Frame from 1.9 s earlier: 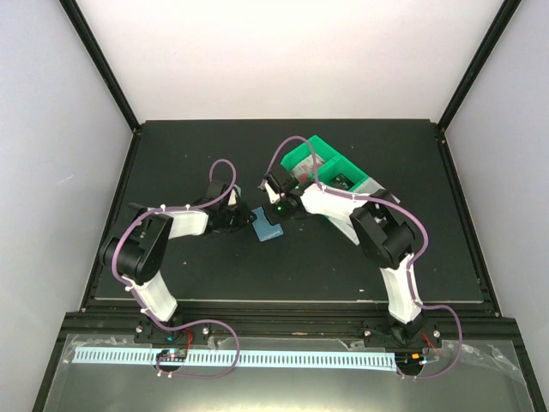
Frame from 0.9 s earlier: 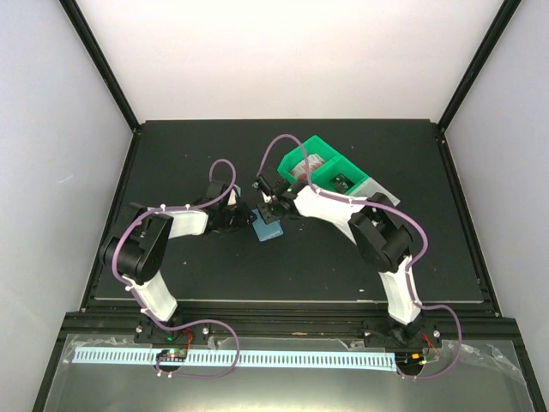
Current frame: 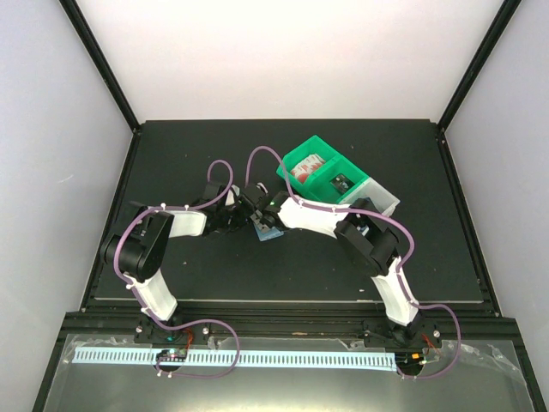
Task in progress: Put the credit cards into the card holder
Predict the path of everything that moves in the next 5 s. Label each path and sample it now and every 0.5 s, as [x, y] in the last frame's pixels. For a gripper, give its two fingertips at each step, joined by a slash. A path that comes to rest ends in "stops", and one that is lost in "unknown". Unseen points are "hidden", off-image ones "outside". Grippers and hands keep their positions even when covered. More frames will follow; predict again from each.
robot's right gripper: [267, 217]/[276, 211] [276, 211]/[282, 207] [276, 210]/[279, 209] [276, 210]/[278, 209] [276, 209]/[278, 208] [276, 208]/[277, 207] [277, 209]/[279, 208] [274, 211]/[274, 211] [270, 213]/[270, 213] stops

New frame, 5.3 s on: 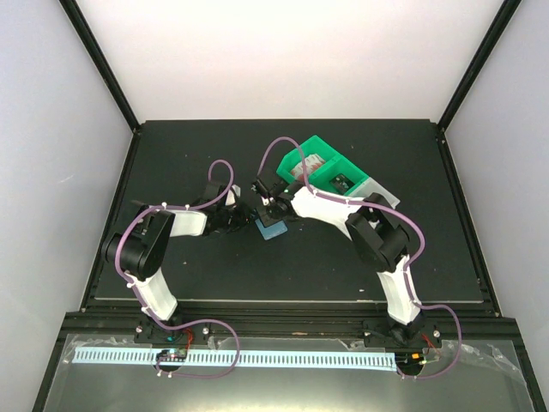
blue card holder: [269, 221] [269, 221] [269, 221] [269, 221] [269, 221] [269, 221] [270, 221] [271, 223] [270, 230] [271, 234] [273, 234]
robot's left gripper: [253, 221]/[258, 218] [253, 221]/[258, 218] [253, 221]/[258, 218] [253, 221]/[258, 218] [253, 221]/[258, 218] [254, 220]/[258, 218] [254, 220]/[258, 218] [254, 220]/[259, 217] [255, 221]/[261, 218] [255, 231]/[262, 229] [257, 241]/[266, 238]

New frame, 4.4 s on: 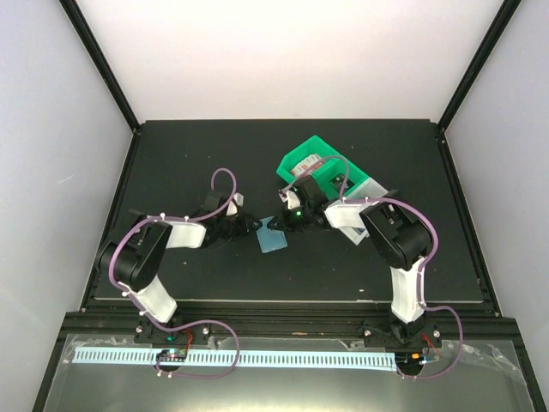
robot's left gripper: [255, 230]/[261, 227] [256, 240]/[264, 236] [263, 242]/[269, 239] [265, 238]/[270, 236] stops
robot's right gripper: [268, 226]/[268, 226] [268, 226]/[268, 226] [271, 225]/[271, 225] [276, 223]/[276, 223] [279, 223]/[279, 223] stops

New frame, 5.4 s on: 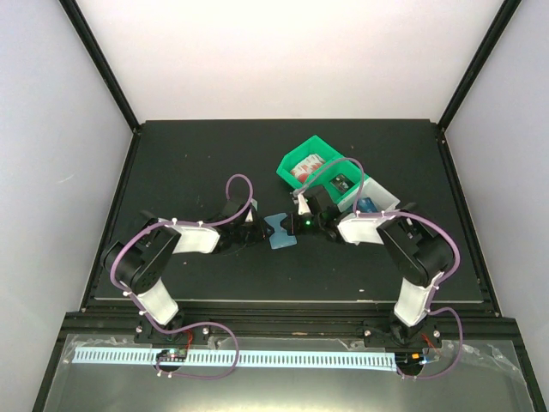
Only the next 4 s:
robot's left gripper: [266, 236]/[272, 234] [267, 236]/[272, 233] [267, 235]/[272, 233] [267, 235]/[273, 233] [267, 235]/[273, 233] [266, 234]/[273, 231] [227, 232]/[247, 227] [182, 216]/[211, 213] [157, 209]/[191, 207]
robot's right gripper: [281, 224]/[281, 224] [280, 224]/[280, 224] [281, 225]/[281, 225] [281, 226]/[281, 226] [280, 227]/[280, 227] [277, 222]/[282, 221] [309, 193]/[327, 192] [375, 209]/[409, 217] [396, 215]/[431, 226]

